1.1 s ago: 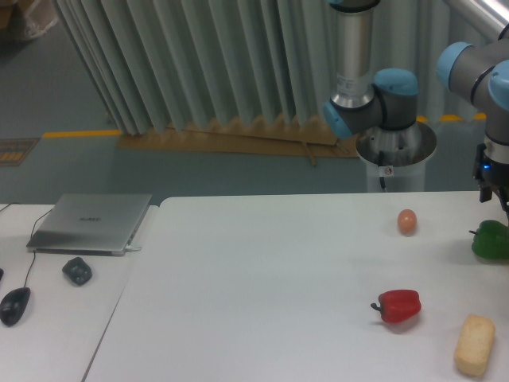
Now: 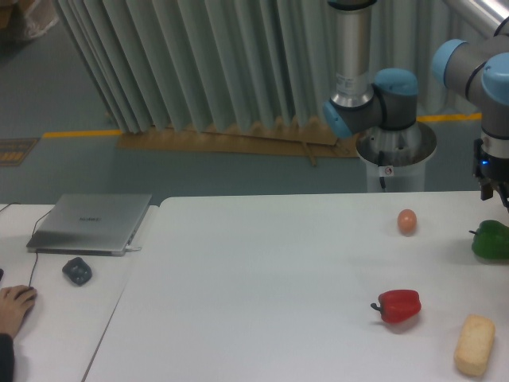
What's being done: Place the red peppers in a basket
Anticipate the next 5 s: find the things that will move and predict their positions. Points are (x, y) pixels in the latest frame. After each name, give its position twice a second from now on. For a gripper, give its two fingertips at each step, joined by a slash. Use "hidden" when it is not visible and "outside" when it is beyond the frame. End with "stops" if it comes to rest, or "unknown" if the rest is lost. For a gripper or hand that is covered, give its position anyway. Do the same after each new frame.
robot gripper: (486, 199)/(507, 229) (484, 200)/(507, 231) (479, 203)/(507, 233) (452, 217)/(482, 247) (415, 240)/(444, 271) (394, 256)/(423, 288) (389, 266)/(419, 298) (390, 274)/(419, 308) (385, 280)/(414, 314) (384, 283)/(413, 317) (390, 290)/(412, 316)

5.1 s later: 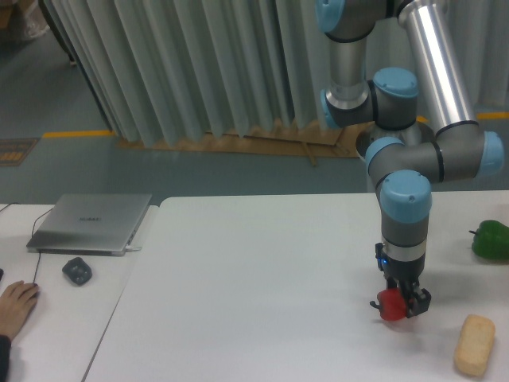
red bell pepper: (397, 304) (396, 300) (398, 294) (421, 280) (458, 258) (495, 237) hidden hidden hidden hidden hidden
robot gripper: (391, 291)/(411, 316) (392, 286)/(412, 310) (396, 279)/(415, 303) (420, 264)/(437, 288) (459, 243)/(473, 266) (498, 221)/(507, 244) outside outside outside outside outside

